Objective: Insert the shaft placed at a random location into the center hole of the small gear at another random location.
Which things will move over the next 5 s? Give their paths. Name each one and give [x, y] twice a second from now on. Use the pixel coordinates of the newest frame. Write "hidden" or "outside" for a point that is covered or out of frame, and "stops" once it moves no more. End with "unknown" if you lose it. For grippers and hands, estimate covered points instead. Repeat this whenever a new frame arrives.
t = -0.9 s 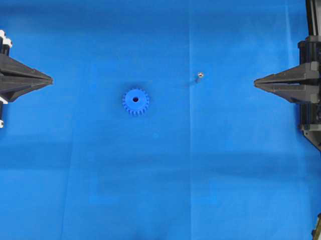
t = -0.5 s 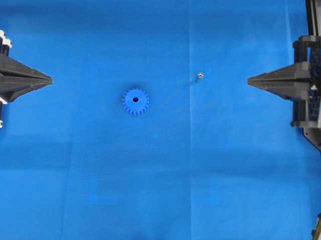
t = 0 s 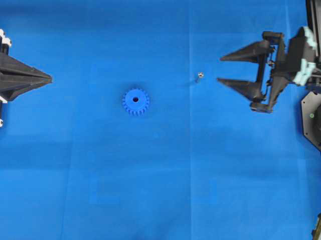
small metal shaft: [199, 77] [199, 77] [199, 77] [199, 77] [199, 76] [200, 72] [180, 74] [152, 79] [130, 85] [130, 92] [130, 94]
robot's left gripper: [31, 75] [31, 72] [34, 69] [35, 69] [35, 69] [30, 69] stops
robot's right gripper: [229, 70] [210, 74] [204, 77] [203, 77] [204, 73] [206, 70] [195, 72] [152, 80] [132, 83] [132, 93] [133, 94]

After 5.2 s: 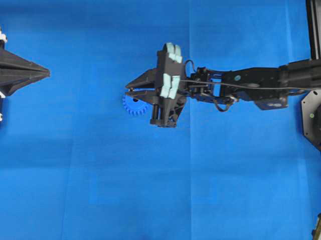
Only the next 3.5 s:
small metal shaft: [130, 92] [131, 94] [129, 92] [130, 92] [131, 94] [132, 96] [134, 98] [135, 99]
robot's right gripper: [134, 90] [135, 93] [133, 93] [134, 88] [135, 94] [135, 95] [137, 100] [137, 101]

